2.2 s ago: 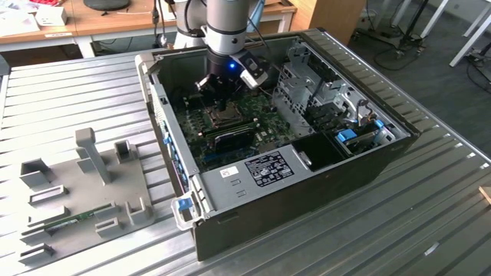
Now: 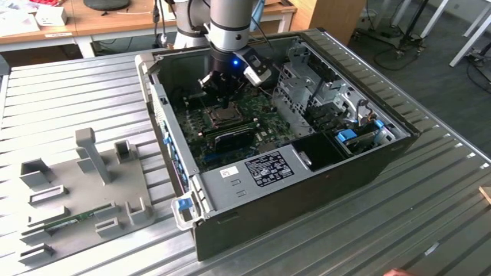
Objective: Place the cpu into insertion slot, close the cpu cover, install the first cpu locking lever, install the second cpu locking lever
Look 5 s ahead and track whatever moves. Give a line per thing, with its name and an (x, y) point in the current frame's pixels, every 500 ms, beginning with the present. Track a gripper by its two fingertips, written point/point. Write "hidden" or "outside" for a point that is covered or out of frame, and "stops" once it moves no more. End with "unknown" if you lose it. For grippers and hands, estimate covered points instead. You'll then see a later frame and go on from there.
gripper: (225, 105)/(225, 105) (225, 105)/(225, 105) (225, 104)/(225, 104) (225, 103)/(225, 103) (225, 103)/(225, 103) (224, 103)/(224, 103) (223, 103)/(223, 104) (223, 104)/(223, 104) (222, 104)/(222, 104) (219, 105)/(219, 105) (215, 106)/(215, 106)

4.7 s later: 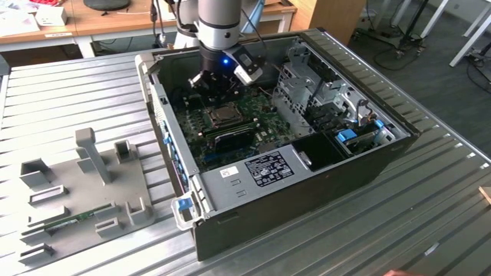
gripper: (217, 105)/(217, 105) (213, 106)/(213, 106) (210, 107)/(210, 107) (209, 107)/(209, 107) (209, 107)/(209, 107) (209, 107)/(209, 107) (209, 104)/(209, 104) (209, 104)/(209, 104) (206, 104)/(206, 104) stops

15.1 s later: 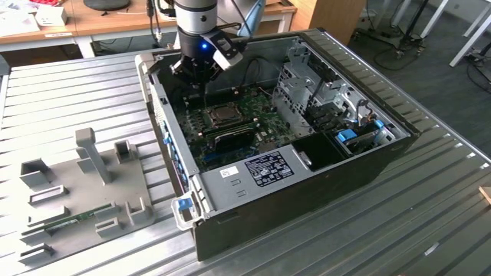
metal CPU locking lever: (205, 98) (213, 99) stops

